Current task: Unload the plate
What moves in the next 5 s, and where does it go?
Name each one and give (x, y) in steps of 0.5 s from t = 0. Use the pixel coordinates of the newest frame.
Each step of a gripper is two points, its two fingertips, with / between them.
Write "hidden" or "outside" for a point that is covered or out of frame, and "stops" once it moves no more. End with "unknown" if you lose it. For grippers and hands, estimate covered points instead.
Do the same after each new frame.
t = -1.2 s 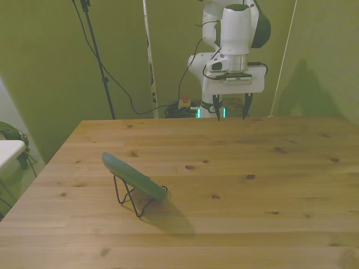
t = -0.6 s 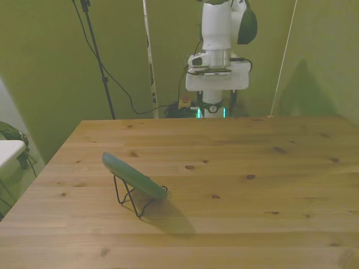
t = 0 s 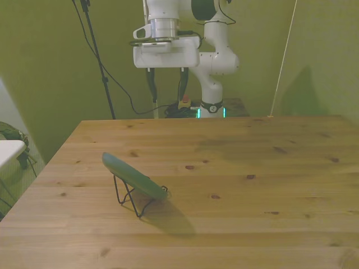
green plate: (135, 176) (135, 176) (135, 176) (135, 176) (135, 176) (135, 176) (135, 176) (135, 176) (138, 172) (147, 163) (175, 157)
black wire plate stand: (139, 195) (139, 195) (139, 195) (139, 195) (139, 195) (139, 195) (139, 195) (139, 195) (141, 196) (146, 197) (149, 198)
gripper: (158, 98)/(181, 99) (135, 98)/(159, 99) (93, 104)/(117, 108) (74, 117)/(105, 122) (81, 143)/(115, 147) (84, 153)/(120, 156) (86, 159)/(123, 161) (90, 161)/(119, 163) (99, 162)/(116, 163) (108, 159)/(108, 159) (139, 120)/(139, 120)

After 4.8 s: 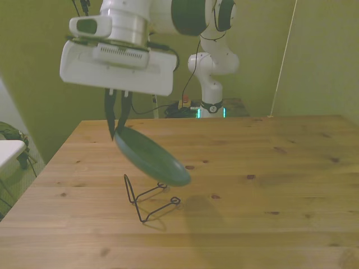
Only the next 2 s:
green plate: (152, 157) (208, 157) (251, 158) (241, 167) (238, 168)
gripper: (112, 142)/(112, 142) (209, 121)/(209, 121) (220, 156)/(220, 156) (210, 167)/(210, 167) (205, 169)/(210, 168)

